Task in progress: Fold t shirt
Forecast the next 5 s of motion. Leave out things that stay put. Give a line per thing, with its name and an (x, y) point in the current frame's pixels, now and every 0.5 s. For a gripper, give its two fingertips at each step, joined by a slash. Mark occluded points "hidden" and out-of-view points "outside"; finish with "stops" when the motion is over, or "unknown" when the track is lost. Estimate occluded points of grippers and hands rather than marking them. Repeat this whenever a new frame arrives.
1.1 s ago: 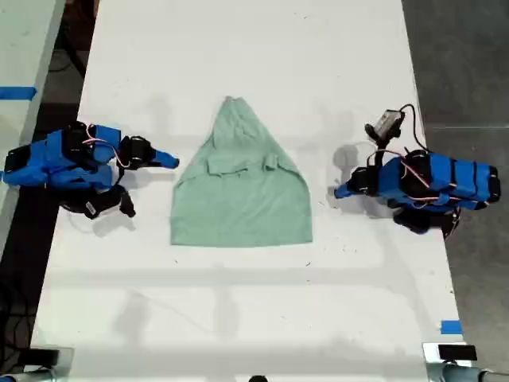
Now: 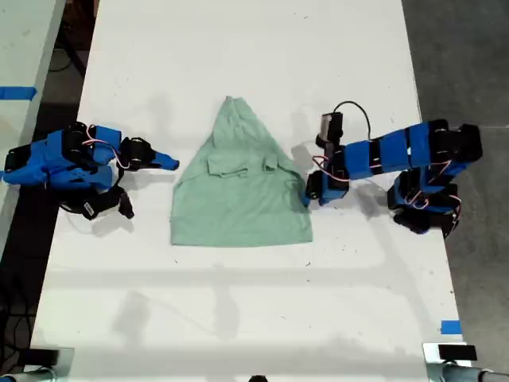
mint green t-shirt: (240, 188) (239, 188) (239, 188) (236, 189) (232, 190) stops
robot's right gripper: (315, 199)/(326, 200) (312, 196)/(325, 198) (307, 196)/(322, 198) (301, 196)/(302, 196) (258, 199)/(259, 199) (250, 191)/(262, 191) (286, 180)/(292, 180) (330, 193)/(331, 193) (338, 192)/(342, 195) (341, 193)/(341, 193) (344, 192)/(344, 192)

